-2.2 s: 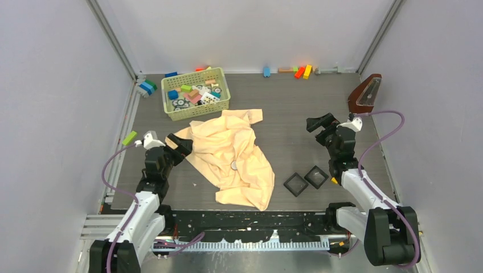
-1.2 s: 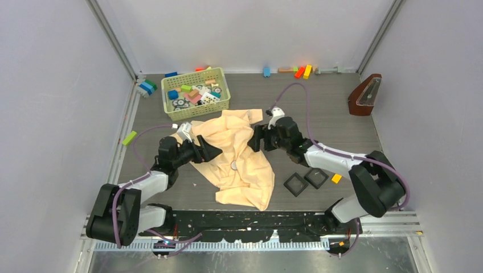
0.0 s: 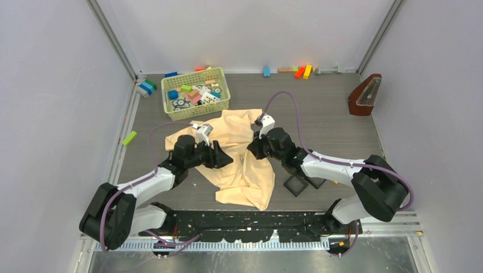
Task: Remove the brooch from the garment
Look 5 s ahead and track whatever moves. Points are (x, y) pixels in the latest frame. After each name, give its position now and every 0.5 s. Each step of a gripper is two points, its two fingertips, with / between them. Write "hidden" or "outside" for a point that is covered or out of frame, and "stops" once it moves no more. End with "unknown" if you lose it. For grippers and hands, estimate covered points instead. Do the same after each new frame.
small round brooch: (241, 158) (241, 158) (241, 158) (237, 159) (233, 155) (240, 151) (243, 147) (244, 144) (244, 146) (241, 148) (234, 149)
robot's left gripper: (226, 158)/(233, 159) (230, 166)/(238, 165) (237, 162)/(241, 161) (234, 160)/(235, 160) (230, 154)/(230, 154) (237, 149)/(237, 149) (241, 145)/(241, 145) (241, 143)/(241, 143) (241, 144)/(241, 144) (239, 147)/(239, 147) (230, 144)/(231, 144)
robot's right gripper: (249, 146)/(249, 146) (248, 146)/(248, 146) (247, 147)/(247, 147) (249, 146)/(249, 146) (244, 145)/(258, 141) (240, 145)/(251, 147) (242, 142)/(246, 143) (248, 140)/(250, 141) (245, 142)/(248, 143) (243, 146)/(247, 146) (243, 153)/(253, 152)

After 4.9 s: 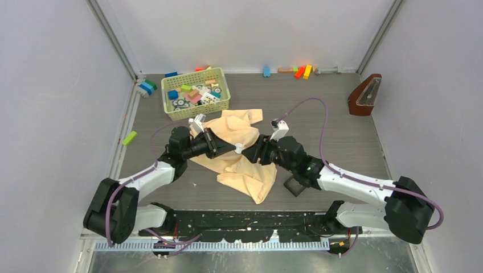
small round brooch: (239, 149) (224, 149) (221, 164) (222, 168) (225, 163) (229, 148) (233, 140) stops
robot's left gripper: (235, 147)/(235, 146) (220, 146)/(221, 146) (219, 160)/(220, 160) (220, 164)/(221, 164) (224, 162)/(224, 162) (227, 149)/(227, 148) (230, 137)/(230, 137) stops
robot's right gripper: (243, 151)/(252, 151) (239, 162)/(250, 160) (230, 171)/(241, 167) (234, 162)/(234, 162) (242, 149)/(254, 147) (245, 147)/(256, 146) (235, 142)/(241, 141) (236, 141)/(240, 141) (239, 139)/(242, 139) (235, 141)/(238, 142) (233, 140)/(235, 140)

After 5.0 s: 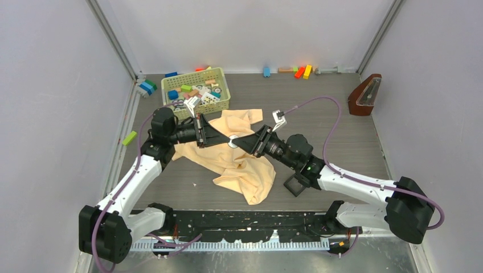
small round brooch: (233, 142) (233, 142) (233, 143) (233, 143) (234, 148) (238, 161) hidden hidden hidden hidden hidden
robot's left gripper: (230, 139)/(230, 139) (230, 140)/(230, 139) (229, 140)/(229, 140) (229, 140)/(229, 140) (228, 143)/(228, 143) (239, 162)/(239, 163) (256, 163)/(257, 164) (252, 169)/(252, 169) stops
robot's right gripper: (233, 140)/(235, 140) (232, 140)/(234, 141) (234, 141)/(236, 141) (237, 138)/(241, 140) (241, 138)/(249, 140) (278, 142)/(298, 152) (297, 167)/(317, 181) (291, 170)/(309, 184) (290, 176)/(308, 189) (291, 174)/(307, 185) (288, 177)/(306, 189)

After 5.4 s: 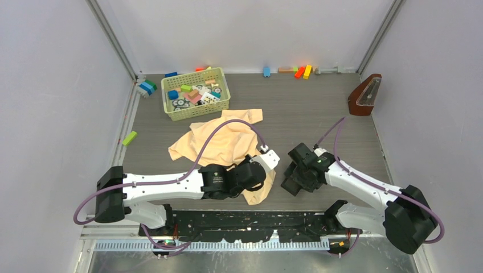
black square box: (292, 184) (284, 179) (276, 176) (272, 172) (272, 170) (273, 170) (274, 169) (269, 162) (264, 163) stops
robot's left gripper: (251, 168)/(252, 168) (253, 170)/(253, 170) (249, 157)/(250, 158) (258, 164)/(259, 164) (258, 165)/(259, 165) (253, 167)/(254, 167) (249, 163)/(249, 164) (251, 153)/(251, 153) (256, 152)/(256, 153) (255, 155)/(256, 156) (254, 157)/(254, 158)
robot's right gripper: (288, 177)/(302, 187) (279, 171)/(292, 180) (272, 172)/(284, 178) (270, 167)/(279, 171) (269, 167)/(278, 171) (270, 167)/(279, 171) (275, 163)/(285, 171) (272, 154)/(280, 164) (267, 152)/(274, 164) stops

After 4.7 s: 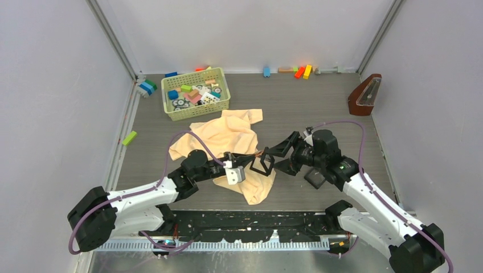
small round brooch: (258, 154) (257, 157) (259, 159) (260, 161) (264, 162) (271, 160) (279, 157) (289, 154) (296, 151) stops
black square box: (263, 164) (264, 160) (264, 160) (265, 159) (267, 160) (275, 159) (283, 156) (292, 154) (298, 151) stops
robot's left gripper: (255, 157)/(256, 157) (254, 158)/(254, 159) (260, 160)/(260, 161) (261, 163)/(261, 170) (258, 165)/(258, 172) (252, 163)/(253, 171) (248, 164)/(250, 172) (248, 164)/(250, 171) (246, 162)/(249, 172) (216, 136)/(231, 146) (167, 134)/(188, 134)
robot's right gripper: (266, 152)/(273, 164) (269, 149)/(274, 161) (268, 148)/(274, 161) (268, 148)/(274, 160) (269, 150)/(276, 161) (279, 146)/(286, 157) (283, 150)/(290, 160) (290, 147)/(302, 156) (294, 142)/(309, 151) (306, 124)/(325, 133) (318, 132)/(338, 141)

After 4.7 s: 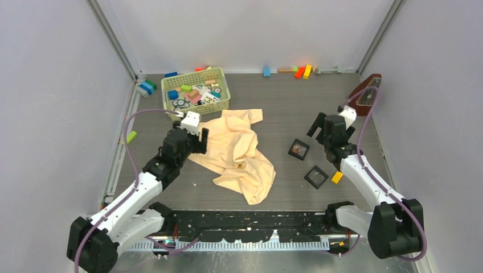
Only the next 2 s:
robot's left gripper: (189, 132)/(206, 136) (164, 140)/(185, 139) (164, 135)/(185, 134) (166, 135)/(187, 133) unknown

